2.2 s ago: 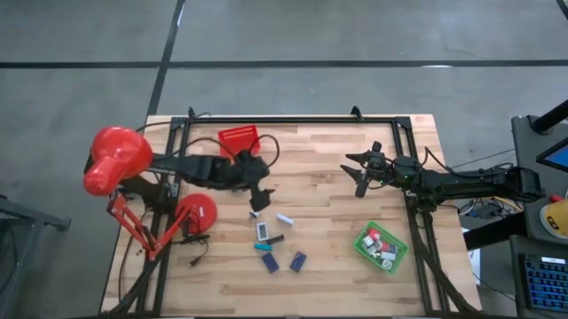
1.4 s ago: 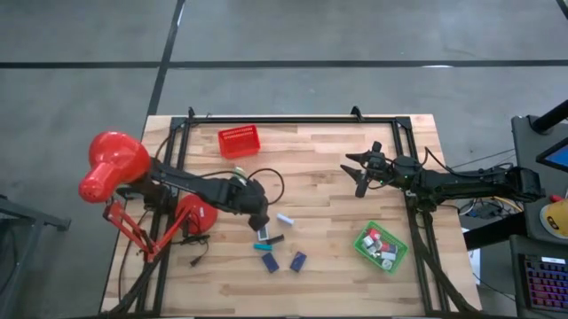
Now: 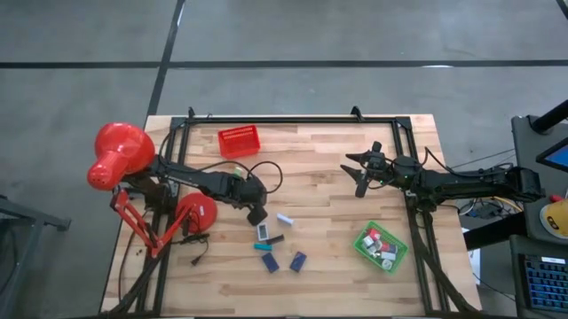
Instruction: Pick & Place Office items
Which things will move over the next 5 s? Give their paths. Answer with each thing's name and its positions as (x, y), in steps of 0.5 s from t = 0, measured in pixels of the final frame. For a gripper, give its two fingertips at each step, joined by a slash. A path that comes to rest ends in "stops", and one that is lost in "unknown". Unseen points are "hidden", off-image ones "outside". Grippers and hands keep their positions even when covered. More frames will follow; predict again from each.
small white and black stamp: hidden hidden hidden hidden hidden hidden (287, 183) (307, 188) (316, 190) stops
robot's left gripper: (248, 194)/(260, 209) (247, 201)/(259, 216) (251, 204)/(260, 215) (253, 207)/(258, 213) (257, 207)/(261, 212) (270, 194)/(274, 199) (288, 180)/(291, 185) (312, 185)/(314, 191) (319, 188)/(321, 195) (316, 190)/(318, 197) (316, 189)/(319, 199)

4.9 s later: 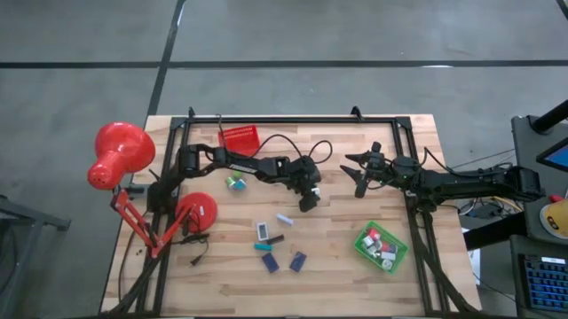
robot's left gripper: (316, 189)/(319, 199) (317, 185)/(320, 196) (321, 177)/(322, 189) (312, 170)/(312, 182) (292, 165)/(293, 177) stops
robot's right gripper: (340, 166)/(344, 157) (340, 166)/(344, 157) (340, 166)/(344, 156) (340, 166)/(344, 156) (340, 166)/(344, 157) (340, 166)/(344, 156) (336, 182)/(338, 172) (328, 188)/(330, 180) (319, 191)/(320, 181) (313, 196)/(314, 186) (312, 196)/(312, 188)

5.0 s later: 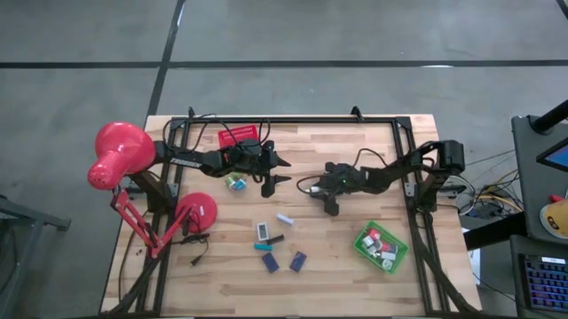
small white and black stamp: (314, 191) (323, 190) (331, 188) (341, 191) hidden (368, 245) (364, 245) stops
robot's right gripper: (312, 196)/(312, 188) (311, 195)/(312, 189) (322, 190)/(324, 183) (351, 207)/(356, 201) (374, 236)/(381, 232) (382, 251)/(390, 249) (380, 251)/(390, 248) (380, 250)/(393, 246) (374, 228)/(386, 221) (349, 194)/(359, 182) (328, 187)/(333, 173)

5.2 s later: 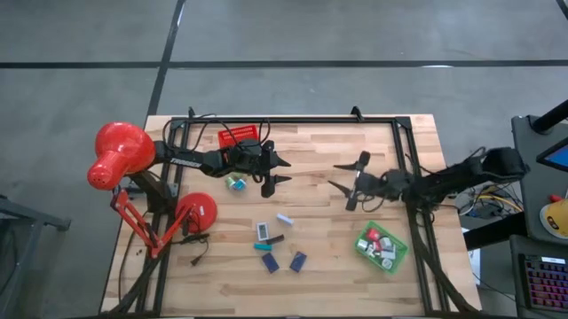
robot's left gripper: (291, 166)/(291, 178) (291, 166)/(291, 179) (291, 166)/(291, 179) (291, 166)/(291, 179) (290, 166)/(291, 179) (259, 166)/(261, 178) (240, 174)/(243, 186) (240, 177)/(243, 189) (242, 183)/(244, 194) (239, 183)/(242, 194) (238, 185)/(240, 196)
robot's right gripper: (328, 181)/(332, 167) (315, 168)/(318, 155) stops

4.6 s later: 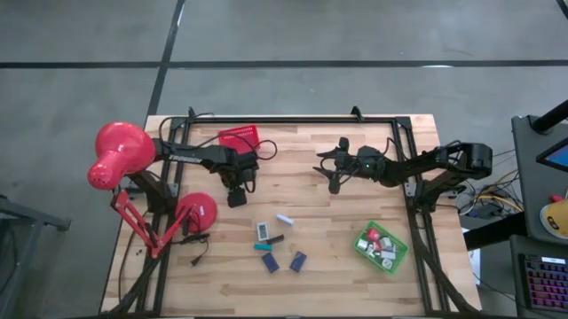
small blue and white stamp: hidden hidden hidden hidden hidden (284, 150) (290, 149) (296, 148) (301, 147) stops
robot's left gripper: (238, 184)/(240, 195) (238, 184)/(240, 195) (238, 187)/(239, 193) (240, 185)/(241, 191) (257, 158)/(259, 165) (282, 145)/(284, 152) (290, 143)/(293, 150) (300, 144)/(302, 152) stops
robot's right gripper: (313, 167)/(316, 156) (313, 167)/(316, 156) (313, 167)/(316, 156) (313, 167)/(316, 156) (312, 165)/(315, 155) (310, 158)/(316, 152) (303, 155)/(309, 149) (301, 151)/(307, 145) (301, 150)/(308, 143) (299, 152)/(305, 145) (293, 153)/(298, 146)

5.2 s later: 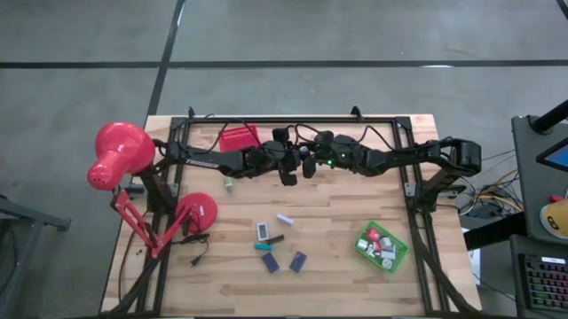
small blue and white stamp: (303, 151) (303, 151) (304, 152) (304, 152) (309, 152) (321, 152) hidden hidden hidden hidden hidden
robot's right gripper: (293, 152)/(298, 146) (294, 152)/(298, 147) (294, 153)/(298, 148) (294, 153)/(298, 148) (298, 150)/(302, 145) (323, 154)/(328, 150) (354, 184)/(359, 180) (367, 216)/(374, 213) (377, 232)/(385, 229) (380, 239)/(390, 234) (371, 238)/(382, 233)

